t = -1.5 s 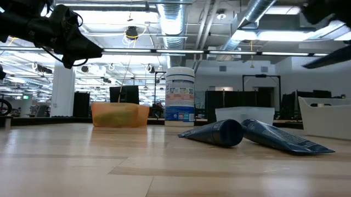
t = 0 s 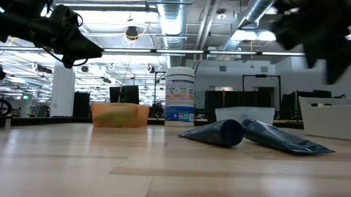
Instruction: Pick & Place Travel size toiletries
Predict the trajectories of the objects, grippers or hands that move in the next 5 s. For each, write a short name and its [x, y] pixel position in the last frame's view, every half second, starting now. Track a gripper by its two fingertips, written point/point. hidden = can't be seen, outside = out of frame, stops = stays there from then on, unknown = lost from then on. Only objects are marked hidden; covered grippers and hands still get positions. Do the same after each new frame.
dark blue toiletry tube: [281, 138] [281, 138] [281, 138] [288, 139] [305, 140] [308, 127] [318, 70] hidden hidden hidden hidden
robot's right gripper: [311, 70]/[331, 84] [247, 97]/[260, 108] [236, 118]/[248, 122] [237, 124]/[256, 128] [259, 141]/[272, 141] [257, 129]/[266, 130] [282, 74]/[289, 74] [329, 91]/[336, 87] [290, 76]/[298, 77] [222, 73]/[220, 78] [217, 122]/[214, 121]

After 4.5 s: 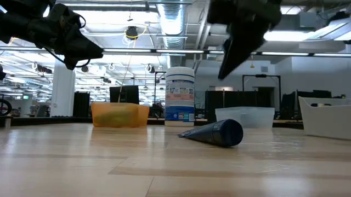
dark blue toiletry tube: [207, 131] [207, 131] [207, 131] [244, 104] [290, 71] [323, 57] [336, 73] [343, 82] hidden hidden hidden
robot's right gripper: [222, 73]/[220, 78] [217, 122]/[214, 121] [221, 137]/[219, 134] [225, 124]/[224, 123] [277, 77]/[277, 78] outside outside outside [341, 100]/outside [244, 67]/[262, 78] [207, 94]/[226, 101]

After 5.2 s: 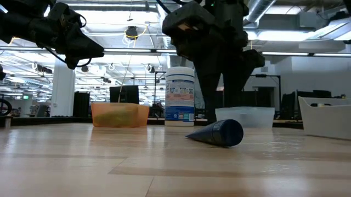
dark blue toiletry tube: [217, 134] [217, 134] [213, 134] [213, 132] [242, 85] [321, 71] [348, 80] hidden hidden hidden hidden
robot's right gripper: [208, 102]/[228, 106] [203, 113]/[226, 117] [203, 134]/[227, 136] [221, 142]/[233, 142] [238, 87]/[243, 87] [327, 77]/[333, 74] outside [340, 69]/outside outside [304, 10]/[304, 10] [292, 6]/[292, 6]

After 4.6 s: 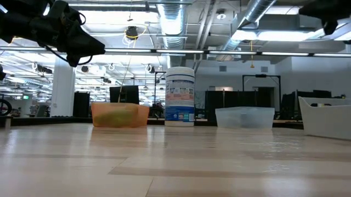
robot's left gripper: [106, 53]/[105, 49] [106, 51]/[106, 46] [107, 49]/[106, 45] [107, 49]/[107, 44] [107, 48]/[107, 43] [104, 36]/[102, 31] [92, 13]/[89, 6] [94, 44]/[91, 39] [92, 48]/[89, 42] [93, 55]/[91, 49] [94, 60]/[92, 54]
robot's right gripper: [301, 11]/[301, 11] [290, 15]/[290, 15] [282, 22]/[282, 22] [280, 57]/[280, 57] [280, 61]/[280, 61] stops

